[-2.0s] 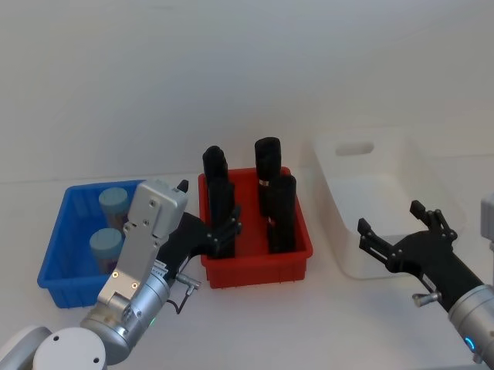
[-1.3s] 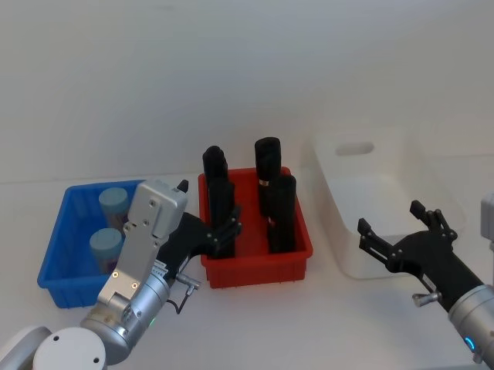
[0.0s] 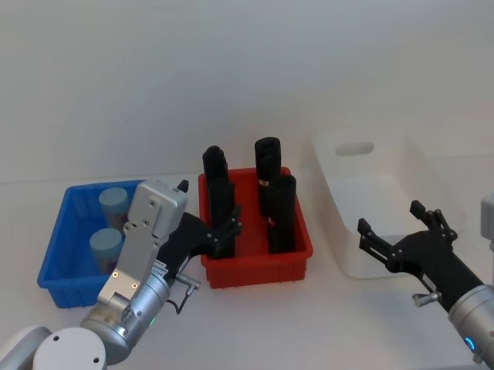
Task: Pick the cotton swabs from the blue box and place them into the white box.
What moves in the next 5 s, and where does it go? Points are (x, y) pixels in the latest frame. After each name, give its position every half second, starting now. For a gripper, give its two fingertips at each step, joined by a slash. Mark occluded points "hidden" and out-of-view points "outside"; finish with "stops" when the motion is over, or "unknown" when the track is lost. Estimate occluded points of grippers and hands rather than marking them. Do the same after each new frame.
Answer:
cotton swab jar with light blue lid: (108, 251) hidden hidden hidden (108, 251) (108, 251) (108, 251) (105, 250) (106, 241) (118, 214) (150, 191)
robot's left gripper: (184, 187)/(235, 211) (184, 187)/(234, 210) (160, 184)/(211, 203) (132, 191)/(180, 206) (107, 209)/(153, 219) (85, 225)/(130, 232) (77, 233)/(120, 237) (81, 235)/(119, 238) (89, 225)/(118, 228) (101, 190)/(130, 197) (135, 164)/(164, 175)

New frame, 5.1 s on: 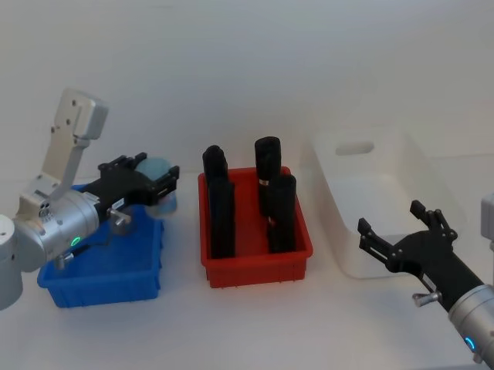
cotton swab jar with light blue lid: (157, 187) (201, 182) (232, 182) (243, 183) (248, 183) (248, 183) (249, 183) (249, 183) (246, 183) (240, 185) (250, 185)
robot's left gripper: (144, 161)/(173, 173) (192, 152)/(217, 168) (227, 150)/(251, 167) (237, 150)/(261, 167) (241, 150)/(263, 166) (242, 150)/(265, 166) (242, 150)/(265, 166) (242, 150)/(265, 166) (242, 150)/(265, 166) (238, 147)/(268, 169) (236, 146)/(269, 171)
robot's right gripper: (362, 224)/(412, 206) (362, 224)/(412, 206) (362, 224)/(412, 206) (350, 227)/(398, 206) (310, 233)/(355, 203) (264, 227)/(306, 193) (242, 217)/(283, 185) (229, 215)/(270, 186) (218, 210)/(252, 185) (214, 206)/(240, 186) (226, 204)/(253, 184)

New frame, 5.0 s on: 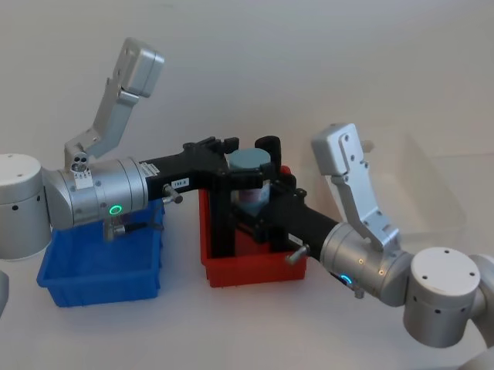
cotton swab jar with light blue lid: (250, 185) (295, 178) (340, 172) (384, 165) (373, 173) (376, 220) (394, 230) (410, 238) stops
robot's left gripper: (236, 146)/(269, 171) (236, 146)/(270, 171) (236, 146)/(270, 171) (236, 146)/(270, 171) (236, 146)/(270, 171) (236, 146)/(270, 171) (236, 146)/(270, 171) (236, 146)/(269, 171) (235, 147)/(269, 172) (225, 159)/(263, 185) (211, 169)/(254, 196)
robot's right gripper: (226, 204)/(253, 184) (274, 192)/(303, 176) (340, 178)/(369, 167) (360, 177)/(388, 167) (350, 186)/(377, 177) (342, 192)/(378, 180) (340, 186)/(380, 172) (347, 160)/(390, 146) (351, 152)/(396, 137) (357, 170)/(402, 155) (360, 194)/(408, 178)

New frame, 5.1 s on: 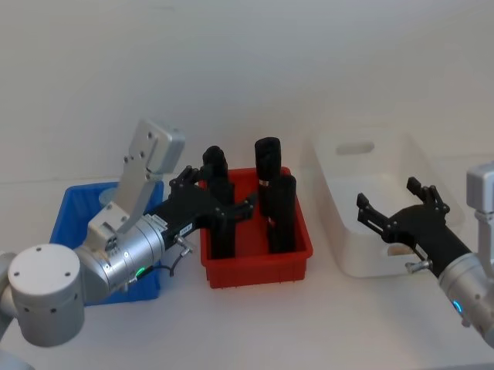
black roll of bags: (282, 214) (282, 214) (282, 214) (282, 214) (282, 214) (282, 214) (282, 214) (282, 214) (281, 214) (277, 207) (277, 180)
robot's left gripper: (209, 171)/(252, 198) (196, 179)/(243, 205) (185, 187)/(235, 211) stops
robot's right gripper: (361, 199)/(408, 182) (362, 220)/(411, 202) (362, 224)/(412, 206) (362, 224)/(412, 206) (358, 223)/(407, 205) (333, 218)/(379, 197) (299, 206)/(339, 183) (268, 202)/(303, 177) (257, 203)/(283, 183) (255, 196)/(272, 183) (258, 159)/(274, 148)

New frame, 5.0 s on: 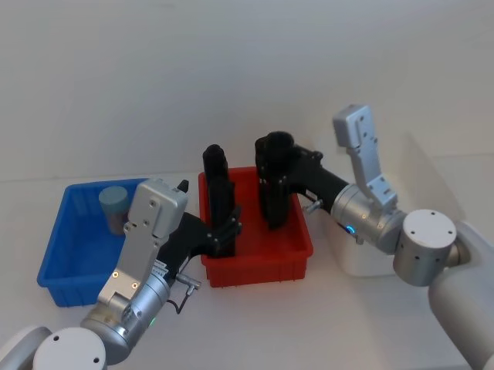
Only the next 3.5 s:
black roll of bags: (277, 180) (300, 160) (337, 154) (360, 166) (372, 185) (379, 197) (386, 208) (392, 217)
robot's right gripper: (258, 159)/(274, 148) (278, 132)/(296, 122) (322, 125)/(341, 117) (354, 133)/(373, 126) (356, 150)/(379, 142) (347, 156)/(388, 141) (348, 152)/(392, 136) (349, 151)/(392, 135)

